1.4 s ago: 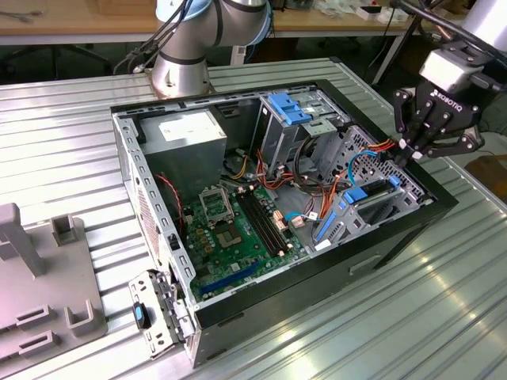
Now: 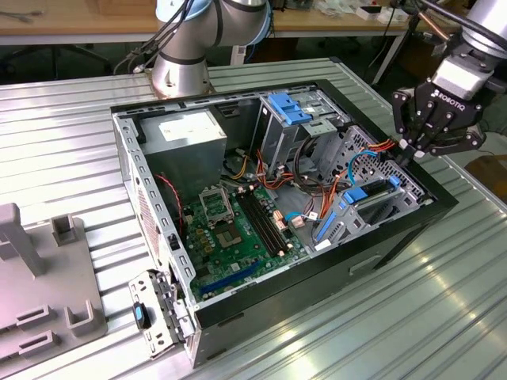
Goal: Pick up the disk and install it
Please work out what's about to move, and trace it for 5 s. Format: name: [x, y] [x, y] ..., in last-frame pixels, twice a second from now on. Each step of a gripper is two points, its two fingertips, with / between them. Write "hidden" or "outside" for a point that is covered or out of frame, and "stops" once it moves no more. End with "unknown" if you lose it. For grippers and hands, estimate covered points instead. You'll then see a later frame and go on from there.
gripper: [405, 158]/[405, 159] [404, 158]/[405, 158] [404, 157]/[405, 158] [404, 153]/[405, 153] [406, 148]/[406, 148] [400, 140]/[401, 141] [395, 136]/[396, 136] stops

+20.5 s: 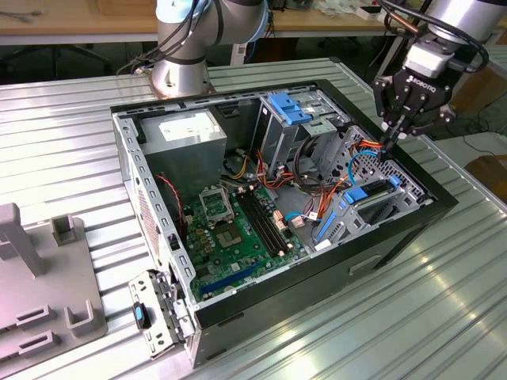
SATA power cable plug: [385, 147] [385, 150] [385, 154] [384, 156] [383, 158] [381, 160] [380, 162] [380, 165] [380, 168] [380, 171] [380, 172]
gripper: [387, 141]/[391, 143] [391, 144]/[394, 147] [391, 148]/[394, 150] [391, 150]/[394, 152] [389, 152]/[393, 154] [386, 154]/[389, 157] [385, 157]/[388, 159] [388, 161]/[392, 164] [387, 163]/[390, 165] [387, 165]/[390, 167] [387, 170]/[390, 172]

